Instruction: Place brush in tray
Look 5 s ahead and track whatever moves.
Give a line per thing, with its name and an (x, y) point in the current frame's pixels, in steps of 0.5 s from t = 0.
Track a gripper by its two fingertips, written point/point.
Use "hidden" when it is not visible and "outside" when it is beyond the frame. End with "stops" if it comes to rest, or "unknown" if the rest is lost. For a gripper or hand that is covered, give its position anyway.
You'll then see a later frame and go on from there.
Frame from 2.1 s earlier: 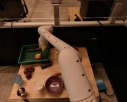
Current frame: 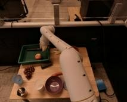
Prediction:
black brush: (35, 50) (35, 49) (33, 49) (32, 50) (32, 51) (32, 52) (35, 54) stops
robot's right gripper: (41, 49)/(40, 48) (41, 49)/(41, 48) (39, 49)/(38, 48) (37, 50)/(37, 49) (39, 53)/(35, 48) (40, 54)/(34, 46) (41, 52)/(34, 44) (41, 51)/(34, 42) stops

